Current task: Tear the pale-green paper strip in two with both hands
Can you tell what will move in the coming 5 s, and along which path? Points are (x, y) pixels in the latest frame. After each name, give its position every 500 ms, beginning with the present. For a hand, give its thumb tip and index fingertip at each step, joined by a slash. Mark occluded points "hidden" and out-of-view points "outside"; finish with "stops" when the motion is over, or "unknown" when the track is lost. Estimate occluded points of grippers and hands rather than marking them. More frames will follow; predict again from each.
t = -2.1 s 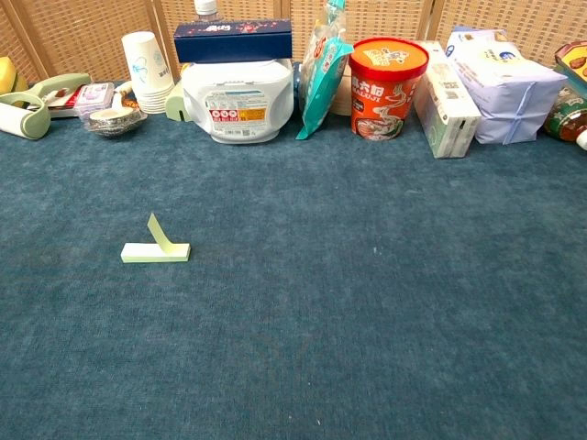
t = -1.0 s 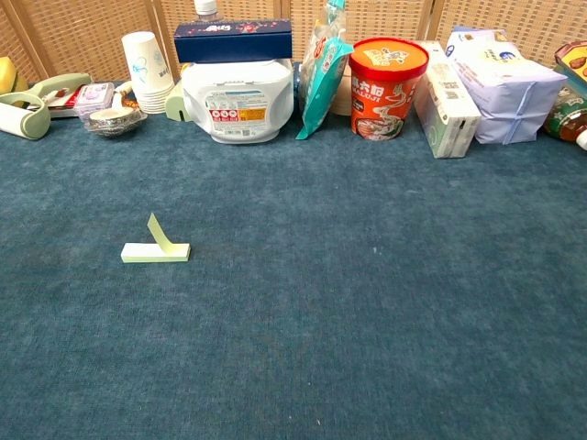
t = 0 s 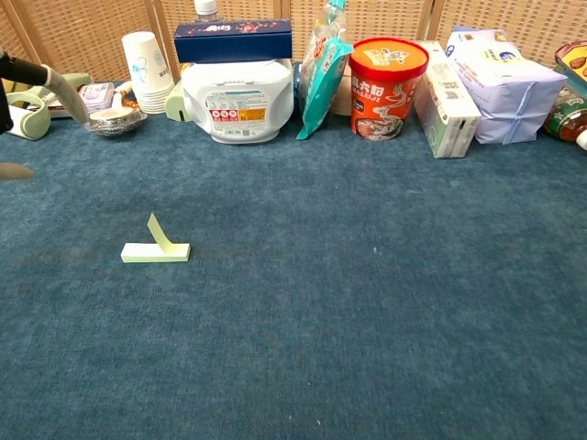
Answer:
pale-green sticky note pad: (156, 252) (156, 252) (156, 252) (156, 252) (156, 252) (156, 252) (156, 252) (156, 252) (156, 252) (150, 245) (130, 196)
pale-green paper strip: (163, 237) (163, 237) (163, 237) (163, 237) (163, 237) (163, 237) (163, 237) (163, 237) (163, 239) (159, 234) (139, 184)
left robot hand: (32, 172)/(85, 121) (57, 194)/(94, 157) (70, 221)/(99, 189) (87, 247)/(112, 219) (110, 255)/(130, 229) (125, 258)/(144, 232) (132, 261)/(147, 237) (133, 261)/(144, 241) (134, 262)/(143, 242) (130, 253)/(139, 232) (108, 202)/(119, 181)

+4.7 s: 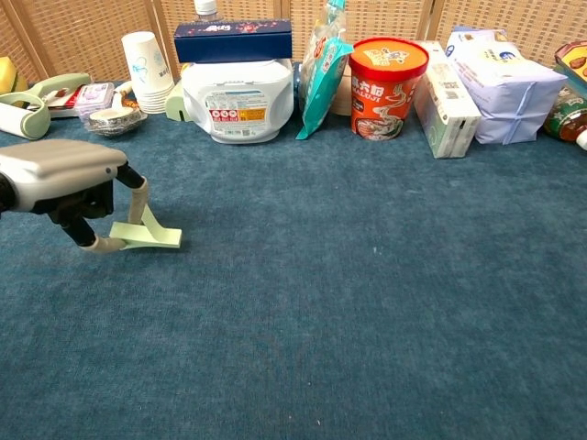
pale-green sticky note pad: (146, 236) (120, 169) (125, 135) (133, 105) (172, 115) (196, 134) (218, 145) (241, 151) (263, 156) (277, 159) (288, 160)
pale-green paper strip: (155, 226) (127, 156) (132, 120) (140, 91) (181, 102) (207, 122) (230, 135) (254, 142) (276, 147) (291, 152) (301, 152)
left robot hand: (125, 243)/(134, 223) (97, 174)/(108, 153) (101, 140)/(114, 118) (110, 111)/(123, 89) (147, 120)/(161, 99) (172, 137)/(187, 116) (193, 147)/(209, 129) (216, 153)/(232, 135) (237, 157)/(253, 140) (252, 161)/(267, 144) (264, 161)/(279, 144)
right robot hand: outside outside outside (541, 159)/(526, 82) (493, 139)/(481, 110) (459, 145)/(447, 117) (414, 132)/(401, 104) (374, 137)/(361, 109) (339, 147)/(327, 117) (327, 152)/(314, 122) (323, 153)/(310, 123)

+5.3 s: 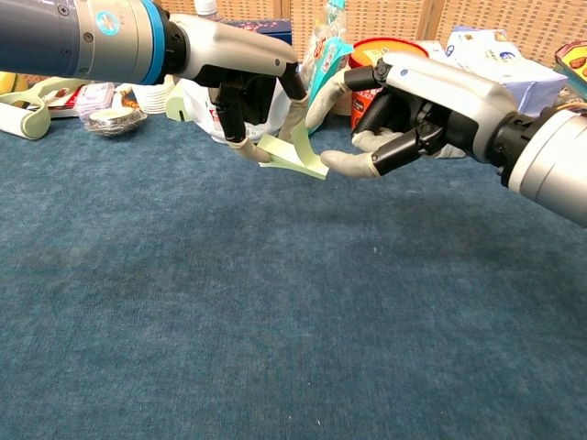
pale-green sticky note pad: (293, 157) (297, 157) (298, 157) (294, 155) (288, 155) (285, 159) (292, 163) (293, 163) (295, 168) stops
pale-green paper strip: (305, 149) (310, 152) (315, 155) (316, 152) (316, 150) (314, 153) (314, 154) (312, 155) (313, 159) stops
right robot hand: (322, 157)/(308, 126) (320, 159)/(306, 131) (316, 162)/(306, 137) (318, 160)/(309, 146) (321, 156)/(312, 148) (317, 155)/(316, 151) (315, 147)/(301, 136) (310, 151)/(295, 139) (311, 154)/(295, 144) (307, 155)/(295, 147) (304, 154)/(300, 150)

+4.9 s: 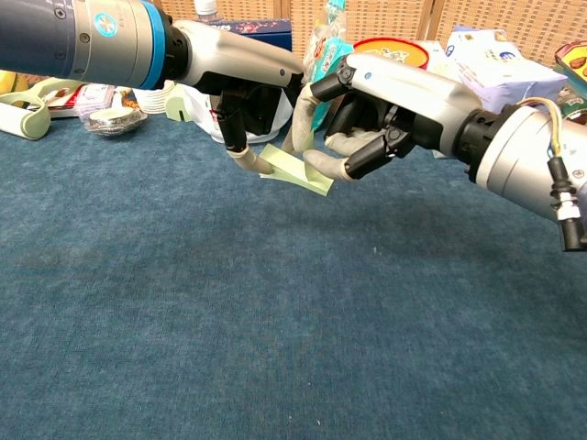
pale-green sticky note pad: (296, 170) (296, 168) (295, 170) (287, 165) (272, 156) (255, 160) (238, 152) (230, 150) (233, 148) (242, 163) (229, 192)
pale-green paper strip: (311, 160) (311, 160) (313, 159) (313, 152) (310, 147) (349, 149) (383, 144) (447, 156) (432, 234) stops
left robot hand: (271, 170)/(286, 151) (271, 169)/(286, 150) (271, 170)/(285, 152) (263, 168)/(279, 150) (251, 165)/(267, 144) (231, 160)/(245, 143) (216, 153)/(228, 137) (207, 152)/(221, 136) (210, 151)/(223, 134) (219, 144)/(240, 133) (205, 130)/(241, 91)
right robot hand: (305, 154)/(300, 150) (304, 153)/(301, 149) (306, 148)/(304, 145) (315, 145)/(312, 141) (327, 140)/(326, 137) (348, 138)/(346, 135) (382, 134)/(379, 129) (447, 148)/(444, 143) (484, 155)/(449, 96) (500, 138)/(466, 78) (514, 132)/(482, 70)

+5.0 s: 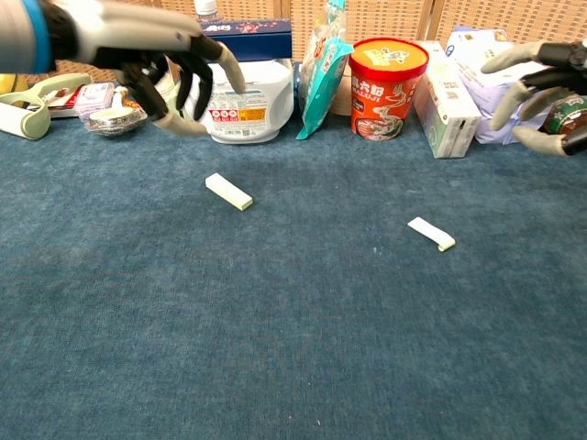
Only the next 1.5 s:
left robot hand: (205, 130)/(241, 91) (55, 104)/(94, 60) outside outside
right robot hand: (514, 132)/(482, 70) (566, 128)/(539, 66) outside outside

